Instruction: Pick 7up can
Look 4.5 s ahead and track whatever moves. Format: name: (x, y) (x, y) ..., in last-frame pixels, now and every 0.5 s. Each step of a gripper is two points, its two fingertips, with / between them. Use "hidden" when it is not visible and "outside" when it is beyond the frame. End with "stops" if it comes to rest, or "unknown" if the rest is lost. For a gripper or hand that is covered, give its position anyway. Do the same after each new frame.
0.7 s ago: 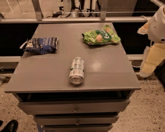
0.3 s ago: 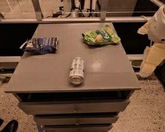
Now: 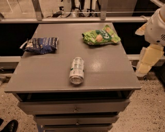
silver 7up can: (77, 71) (77, 71) (77, 71) (77, 71) (77, 71) (77, 71) (77, 71) (78, 71) (79, 70) (79, 64)
robot gripper with yellow fingers: (139, 75)/(136, 33) (119, 69)/(127, 35) (100, 64)/(118, 39) (85, 60)/(110, 42) (71, 57)/(103, 45) (61, 61)/(97, 51) (59, 67)/(97, 56) (63, 71)/(95, 61) (71, 75)/(87, 68) (71, 69)/(86, 62)

